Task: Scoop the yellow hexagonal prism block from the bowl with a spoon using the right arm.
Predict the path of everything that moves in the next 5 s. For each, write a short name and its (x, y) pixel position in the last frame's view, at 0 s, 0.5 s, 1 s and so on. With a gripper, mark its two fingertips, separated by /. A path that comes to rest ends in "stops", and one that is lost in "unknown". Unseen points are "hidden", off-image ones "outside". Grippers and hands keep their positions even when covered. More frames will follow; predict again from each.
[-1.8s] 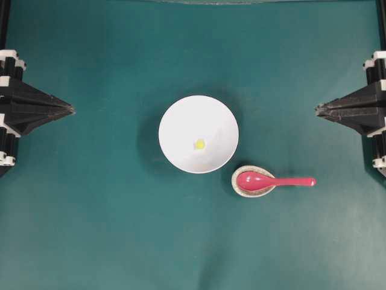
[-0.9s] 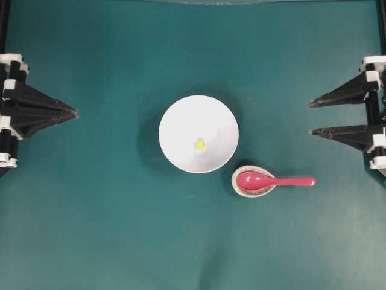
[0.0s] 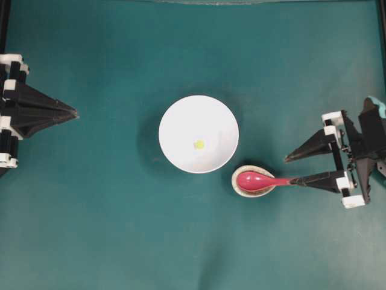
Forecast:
red spoon: (271, 181) (271, 181) (271, 181) (271, 181) (271, 181) (271, 182) (265, 182) (252, 171) (243, 150) (238, 141) (231, 140)
robot's right gripper: (296, 189)/(289, 152) (290, 197)/(286, 163) (290, 199)/(289, 165) (290, 199)/(288, 165) (289, 196)/(288, 167) (289, 195)/(288, 168) (285, 195)/(284, 173) (273, 181)/(271, 158) (266, 158)/(265, 136) (260, 150)/(259, 129) (247, 145)/(248, 124)

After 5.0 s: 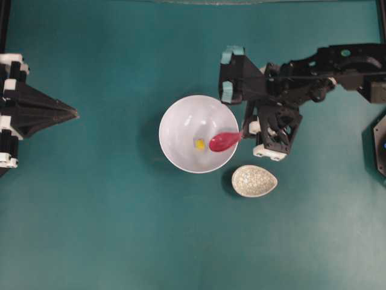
red spoon: (230, 140) (229, 139) (217, 141) (203, 143) (199, 138) (209, 136) (222, 136) (217, 133) (204, 131) (197, 130) (197, 129)
yellow hexagonal block: (200, 144) (200, 144) (194, 140) (189, 135) (189, 135) hidden (190, 135) (186, 134) (177, 133) (176, 131) (179, 130)
robot's right gripper: (247, 144)/(248, 124) (242, 141)/(243, 121) (234, 148)/(235, 129) (218, 147)/(219, 128) (211, 142)/(213, 121) (225, 141)/(227, 121) (240, 137)/(242, 117) (233, 139)/(236, 120) (219, 137)/(222, 118) (210, 135)/(214, 116) (209, 135)/(213, 116)

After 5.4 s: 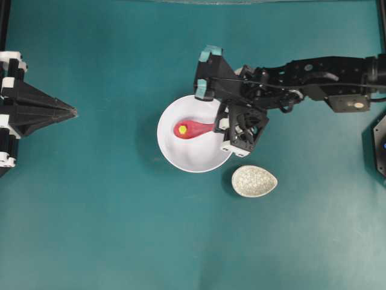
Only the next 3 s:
red spoon: (200, 128) (209, 127) (213, 125) (213, 122) (207, 114) stops
yellow hexagonal block: (183, 129) (191, 127) (194, 125) (193, 121) (187, 114) stops
robot's right gripper: (214, 134)/(218, 115) (225, 133)/(229, 114) (232, 133)/(237, 114) (228, 128)/(233, 109) (227, 122)/(231, 101) stops

